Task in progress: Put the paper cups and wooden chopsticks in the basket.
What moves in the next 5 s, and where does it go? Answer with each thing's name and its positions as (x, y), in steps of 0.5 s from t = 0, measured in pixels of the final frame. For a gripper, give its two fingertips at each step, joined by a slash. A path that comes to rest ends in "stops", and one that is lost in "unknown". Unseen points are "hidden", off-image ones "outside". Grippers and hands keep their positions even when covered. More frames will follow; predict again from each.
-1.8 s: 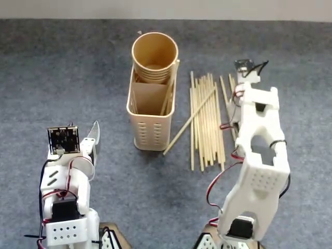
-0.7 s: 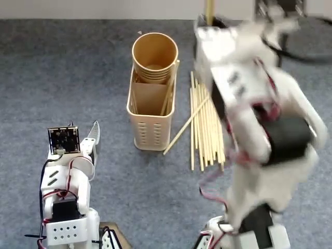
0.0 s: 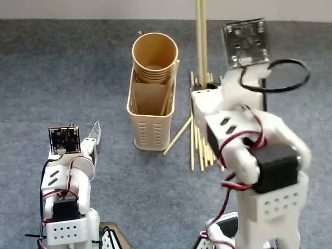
wooden chopstick: (200, 62) (179, 77) (157, 91) (140, 102) stops
wooden chopstick: (205, 65) (184, 79) (163, 93) (147, 104) stops
right gripper: (197, 84)/(209, 84) (183, 75)/(200, 74) (169, 67)/(192, 64) (187, 58)/(218, 55) (211, 88)/(233, 87) (222, 115)/(236, 115) (219, 116)/(233, 116) (216, 117)/(229, 117) (212, 115)/(225, 114) (212, 109)/(225, 108) (219, 115)/(232, 114)

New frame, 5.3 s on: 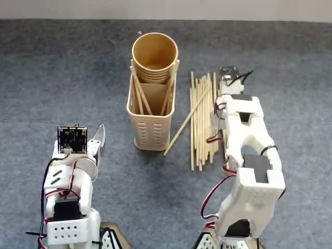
wooden chopstick: (228, 114) (228, 114) (214, 88) (192, 47) (170, 22) (154, 59) (149, 75) (150, 101) stops
wooden chopstick: (223, 126) (225, 124) (206, 134) (174, 153) (149, 168) stops
wooden chopstick: (221, 127) (224, 120) (213, 92) (192, 50) (171, 26) (154, 65) (147, 83) (136, 105) stops
right gripper: (220, 116)/(232, 115) (223, 113)/(231, 113) (210, 86)/(217, 87) (187, 44)/(195, 44) (165, 20)/(174, 21) (150, 66)/(161, 63) (158, 66)/(176, 60) (205, 58)/(231, 56) (216, 105)/(231, 104) (213, 117)/(227, 116) (212, 116)/(225, 115)

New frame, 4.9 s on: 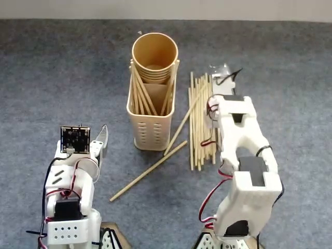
wooden chopstick: (215, 112) (217, 112) (215, 112) (216, 108) (221, 86) (209, 38) (159, 36) (147, 54) (144, 105) stops
wooden chopstick: (212, 123) (212, 123) (213, 124) (216, 123) (220, 100) (207, 51) (159, 49) (148, 70) (143, 107) stops
wooden chopstick: (212, 113) (213, 113) (213, 113) (215, 111) (222, 90) (208, 42) (158, 44) (185, 220) stops
right gripper: (211, 117)/(225, 116) (214, 115)/(227, 114) (209, 113)/(222, 112) (212, 117)/(220, 116) (217, 93)/(225, 92) (202, 42)/(213, 41) (154, 44)/(164, 40) (147, 83)/(158, 80) (151, 83)/(176, 72) (178, 119)/(198, 113) (189, 151)/(206, 146)

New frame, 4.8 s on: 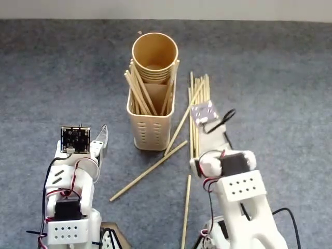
wooden chopstick: (185, 220) (185, 220) (186, 219) (187, 217) (205, 160) (215, 104) (195, 103) (174, 103) (166, 103) stops
wooden chopstick: (207, 118) (207, 118) (207, 118) (207, 118) (207, 118) (207, 118) (207, 118) (207, 118) (208, 117) (210, 116) (213, 114)
right gripper: (195, 141)/(212, 137) (182, 165)/(198, 159) (179, 175)/(191, 169) (182, 175)/(189, 172) (203, 124)/(210, 123) (215, 68)/(226, 67) (196, 56)/(214, 52) (177, 43)/(201, 37) (179, 57)/(201, 51) (194, 87)/(210, 83) (210, 117)/(218, 116)

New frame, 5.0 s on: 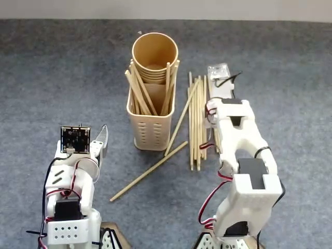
wooden chopstick: (215, 114) (193, 87) (171, 60) (158, 51) (159, 68) (159, 107) (158, 124) stops
wooden chopstick: (213, 114) (190, 87) (168, 60) (155, 50) (156, 66) (155, 103) (154, 120) stops
left gripper: (81, 123)/(105, 125) (81, 123)/(105, 125) (81, 123)/(105, 125) (81, 123)/(105, 125) (81, 123)/(105, 125) (81, 123)/(105, 125) (82, 126)/(106, 128) (83, 130)/(106, 133) (85, 134)/(107, 138) (85, 136)/(108, 140) (86, 137)/(108, 142)
right gripper: (210, 117)/(218, 116) (188, 91)/(197, 89) (165, 65)/(175, 63) (152, 57)/(166, 52) (153, 77)/(174, 67) (201, 79)/(227, 75) (220, 87)/(245, 87) (213, 103)/(234, 102) (205, 119)/(222, 118) (204, 123)/(217, 122) (205, 124)/(214, 123)

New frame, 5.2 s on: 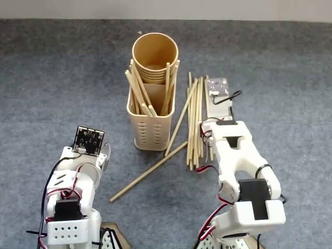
wooden chopstick: (157, 121) (157, 121) (157, 121) (157, 121) (145, 116) stops
wooden chopstick: (154, 120) (154, 120) (154, 120) (154, 120) (143, 119) stops
wooden chopstick: (209, 117) (216, 63) (183, 23) (169, 47) (165, 105) stops
wooden chopstick: (207, 118) (208, 118) hidden hidden hidden (208, 118) (208, 118) (206, 118) (209, 111) (213, 75) (164, 36)
right gripper: (205, 125)/(213, 123) (212, 78)/(220, 78) (177, 32)/(189, 31) (164, 57)/(175, 54) (155, 71)/(184, 60) (224, 72)/(253, 72) (203, 117)/(220, 116) (200, 125)/(212, 123) (206, 119)/(213, 118) (209, 86)/(217, 85) (160, 41)/(169, 39)

